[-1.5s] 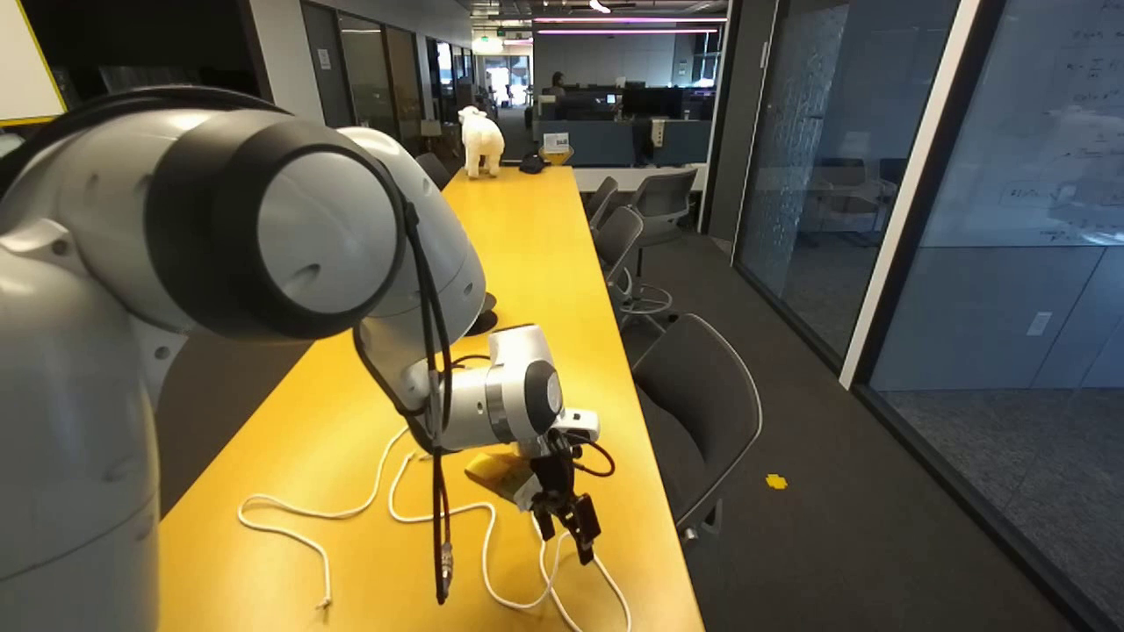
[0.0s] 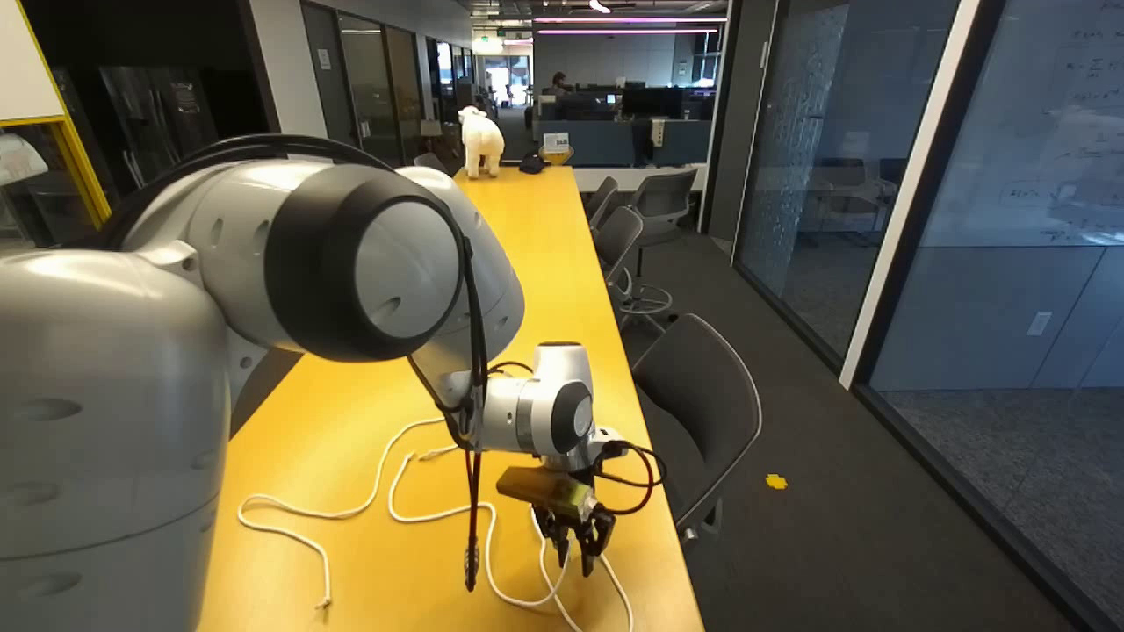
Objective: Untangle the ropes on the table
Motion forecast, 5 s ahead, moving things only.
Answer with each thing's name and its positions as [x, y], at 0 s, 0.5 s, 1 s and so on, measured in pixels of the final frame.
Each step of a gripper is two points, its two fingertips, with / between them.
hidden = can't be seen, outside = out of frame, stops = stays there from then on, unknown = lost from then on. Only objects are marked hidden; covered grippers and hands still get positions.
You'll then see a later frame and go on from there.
white rope: [522, 557] [515, 528] [508, 499] [502, 467] [500, 446] [504, 457] [504, 475] [506, 487] [507, 505] [508, 513] [512, 518]
gripper: [589, 572]/[566, 564] [574, 557]/[572, 556] [551, 488]/[549, 487] [541, 387]/[539, 386] [552, 344]/[551, 344] [572, 386]/[570, 385] [578, 446]/[577, 445] [567, 487]/[566, 485] [568, 530]/[566, 528] [571, 543]/[570, 541] [575, 553]/[570, 548]

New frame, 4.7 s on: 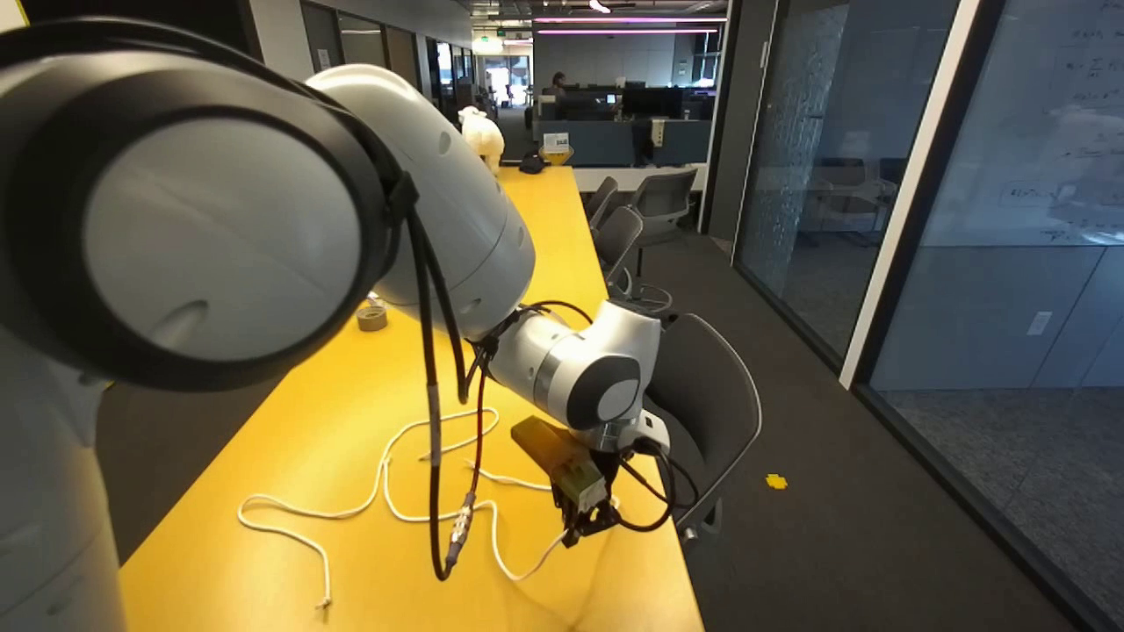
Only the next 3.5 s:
white rope: [508, 514] [515, 520] [522, 526] stops
gripper: [571, 546]/[570, 544] [580, 558]/[568, 545] [594, 572]/[559, 536] [540, 556]/[491, 526] [465, 524]/[410, 500] [435, 479]/[377, 458] [427, 475]/[369, 450] [428, 478]/[370, 452]

